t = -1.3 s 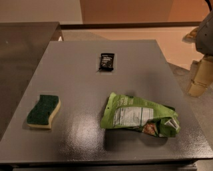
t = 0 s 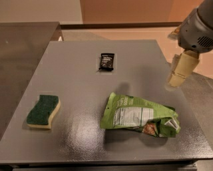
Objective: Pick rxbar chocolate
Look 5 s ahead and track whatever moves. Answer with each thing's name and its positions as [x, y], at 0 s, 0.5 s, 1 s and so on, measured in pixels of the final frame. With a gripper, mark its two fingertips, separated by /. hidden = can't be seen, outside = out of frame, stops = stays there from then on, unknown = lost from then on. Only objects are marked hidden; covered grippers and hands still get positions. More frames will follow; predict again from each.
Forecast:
black chocolate RXBAR: [107, 62] [107, 62] [107, 62] [107, 62] [107, 62] [107, 62] [107, 62] [106, 61] [106, 60] [107, 58] [106, 54]
robot gripper: [170, 88]/[169, 37] [152, 80]/[155, 36] [134, 73]/[141, 36] [124, 72]/[132, 39] [116, 71]/[124, 42] [112, 71]/[120, 44] [109, 71]/[116, 46] [106, 69]/[112, 50] [106, 66]/[109, 54] [107, 61]/[108, 55] [107, 55]/[107, 52]

